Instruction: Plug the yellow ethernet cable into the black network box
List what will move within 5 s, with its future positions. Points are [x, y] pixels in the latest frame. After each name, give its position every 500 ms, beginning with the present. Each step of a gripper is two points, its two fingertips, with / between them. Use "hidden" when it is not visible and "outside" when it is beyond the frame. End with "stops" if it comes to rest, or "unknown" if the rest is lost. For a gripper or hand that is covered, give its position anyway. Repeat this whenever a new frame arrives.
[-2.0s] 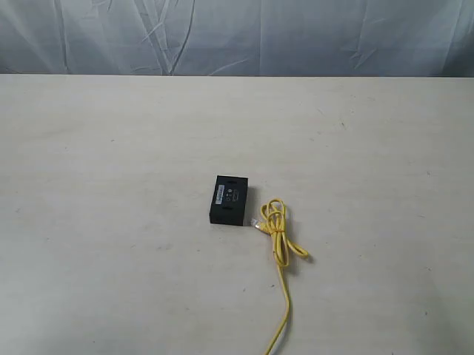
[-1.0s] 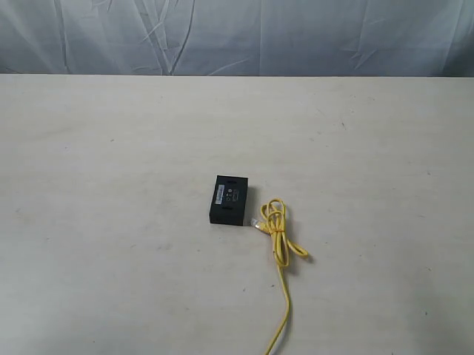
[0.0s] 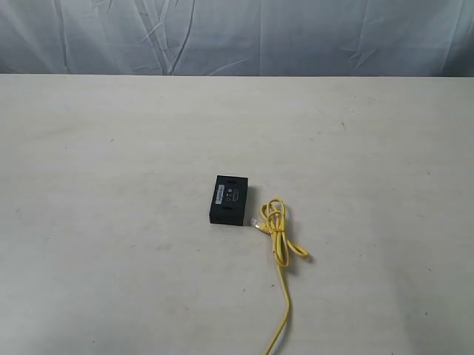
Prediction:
yellow ethernet cable: [280, 253] [280, 253] [280, 253] [280, 253] [280, 253] [280, 253] [282, 256] [288, 264] [304, 262] [350, 220] [362, 188]
robot's right gripper: outside outside [430, 215]/[430, 215] [317, 267]/[317, 267] [286, 311]/[286, 311] [280, 313]/[279, 312] [302, 335]/[279, 317] [291, 334]/[286, 329] [282, 307]/[281, 303] [328, 232]/[328, 229] [316, 195]/[317, 193]

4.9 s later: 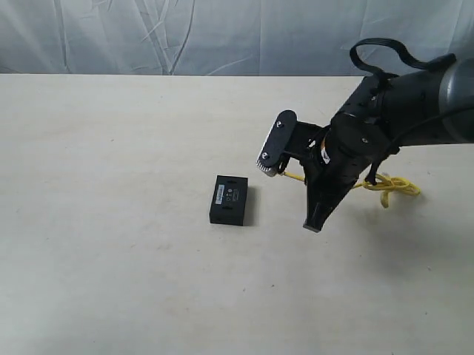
yellow ethernet cable: [361, 183] [366, 205] [373, 210] [376, 212] [377, 208] [370, 200] [366, 199] [372, 209] [371, 213] [356, 213] [346, 218]
robot's left gripper: outside outside outside outside outside [58, 159]/[58, 159] [127, 174]/[128, 175] [139, 169]/[139, 169] [160, 166]/[161, 166] [167, 171]/[167, 171] [164, 168]/[164, 168]
robot's right gripper: [319, 190]/[320, 188] [315, 212]/[316, 210] [326, 220]/[327, 218] [324, 219]/[325, 216] [328, 210]/[329, 208] [316, 202]/[317, 199] [313, 201]/[313, 199] [323, 216]/[323, 213] [323, 229]/[324, 227] [297, 232]/[298, 229] [320, 233]/[320, 231]

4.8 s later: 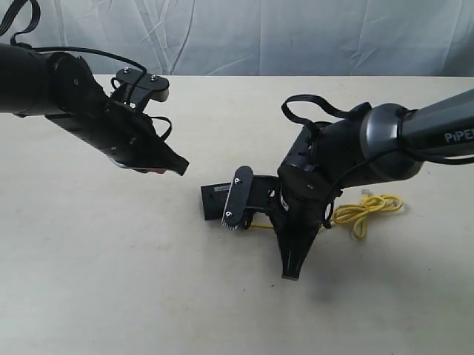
yellow ethernet cable: [342, 217] [354, 220] [364, 219] [367, 219] [370, 220] [370, 222] [364, 226] [364, 226] [364, 226] [364, 226] [369, 226]
robot's left gripper: [166, 168]/[167, 168] [163, 166]/[164, 166] [164, 165]/[164, 165] [164, 164]/[164, 164] [160, 141]/[161, 141] [159, 140]/[159, 140] [160, 137]/[160, 137] [161, 131]/[161, 132] stops
robot's right gripper: [297, 236]/[297, 233] [319, 233]/[320, 231] [310, 225]/[310, 223] [324, 222]/[325, 220] [320, 227]/[321, 225] [317, 227]/[318, 225] [306, 239]/[316, 215] [311, 211]/[329, 189] [290, 233]/[305, 213] [287, 236]/[301, 216] [296, 229]/[297, 227]

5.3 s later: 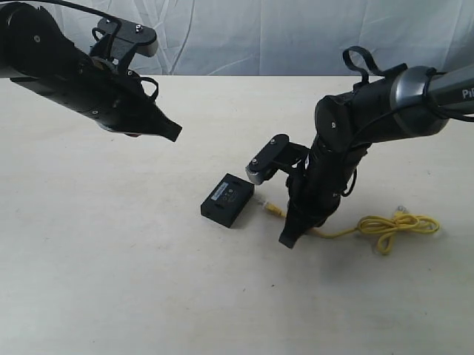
yellow ethernet cable: [371, 226] [363, 220] [364, 223] [366, 224] [367, 225] [366, 227] [361, 228] [366, 227] [367, 228] [365, 226] [363, 223]
robot's left gripper: [161, 129]/[161, 129] [168, 169]/[168, 170] [189, 179]/[189, 180] [203, 192]/[203, 192] [214, 197]/[214, 198] stops
robot's right gripper: [302, 230]/[303, 228] [298, 221]/[298, 219] [297, 228]/[298, 226] [304, 232]/[305, 230] [298, 229]/[299, 227] [298, 233]/[299, 231] [291, 234]/[292, 232] [300, 230]/[301, 228] [301, 237]/[301, 235] [298, 230]/[299, 227] [297, 229]/[298, 227]

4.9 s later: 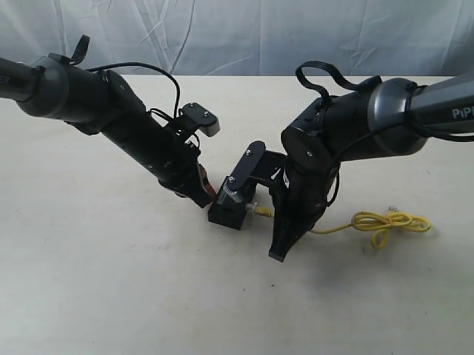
yellow ethernet cable: [362, 223] [363, 224] [362, 226] [360, 226] [361, 227] [361, 226] [364, 226] [358, 230] [358, 229] [355, 228] [351, 229]
robot's right gripper: [296, 227]/[296, 225] [296, 229]/[297, 227] [297, 233]/[297, 231] [294, 233]/[295, 231] [295, 235]/[296, 232] [295, 232]/[296, 230] [298, 231]/[299, 229] [294, 240]/[295, 238] [295, 238]/[296, 236] [290, 231]/[291, 229] [283, 234]/[284, 233]

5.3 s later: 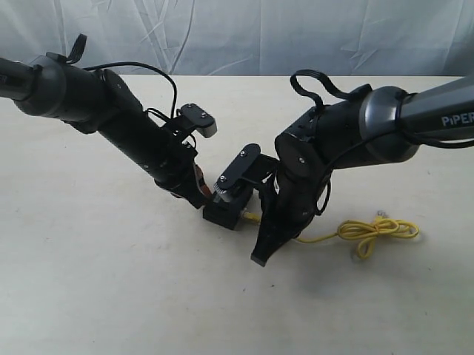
black network box: [227, 203] [224, 203] [217, 205] [211, 207] [211, 209] [213, 211] stops
yellow ethernet cable: [349, 231] [346, 228] [340, 230] [334, 233] [335, 234] [338, 234] stops
robot's left gripper: [213, 202]/[213, 203] [208, 207]/[208, 207] [198, 211]/[198, 211] [193, 212]/[193, 212] [193, 214]/[193, 214] [191, 214]/[191, 214] [170, 187]/[170, 187] [137, 134]/[137, 134] [48, 97]/[48, 97] [6, 66]/[7, 66] outside
robot's right gripper: [279, 235]/[280, 233] [277, 230]/[278, 228] [270, 226]/[271, 224] [264, 236]/[265, 234] [249, 237]/[259, 219] [247, 243]/[265, 212] [255, 220]/[262, 209] [283, 194]/[283, 194] [376, 123]/[377, 123] [444, 94]/[444, 94] outside

